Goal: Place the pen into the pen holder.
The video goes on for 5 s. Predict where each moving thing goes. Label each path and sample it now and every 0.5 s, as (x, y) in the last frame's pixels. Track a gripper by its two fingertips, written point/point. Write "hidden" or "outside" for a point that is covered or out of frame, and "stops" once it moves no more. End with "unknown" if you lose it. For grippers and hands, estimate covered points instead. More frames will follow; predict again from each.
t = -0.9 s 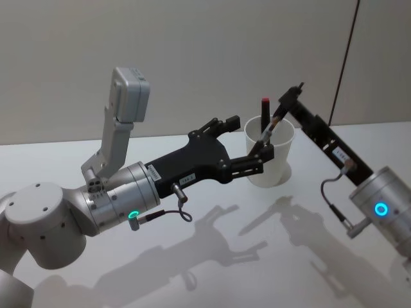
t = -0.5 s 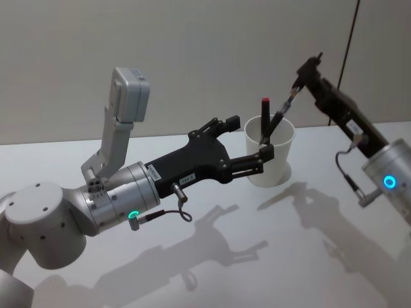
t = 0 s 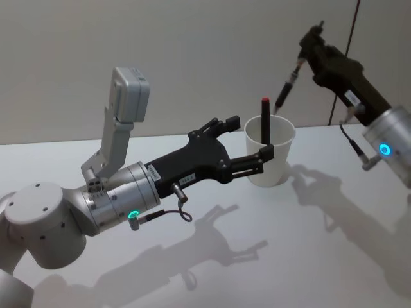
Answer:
black pen: (299, 67) (279, 73) (275, 95) (274, 119) (272, 134) stops
robot's left gripper: (240, 124)/(272, 153) (240, 124)/(272, 153) (240, 124)/(272, 153) (241, 124)/(272, 153) (241, 124)/(272, 153) (241, 124)/(272, 153) (241, 124)/(272, 153) (237, 124)/(269, 152) (215, 119)/(251, 145) (191, 114)/(230, 137) (172, 109)/(213, 130)
robot's right gripper: (307, 37)/(312, 37) (280, 47)/(285, 45) (270, 69)/(276, 67) (273, 89)/(279, 86) (267, 98)/(285, 89) (260, 105)/(294, 87) (281, 97)/(317, 83) (296, 100)/(334, 87) (304, 120)/(345, 107) (315, 139)/(358, 126) (316, 142)/(360, 129)

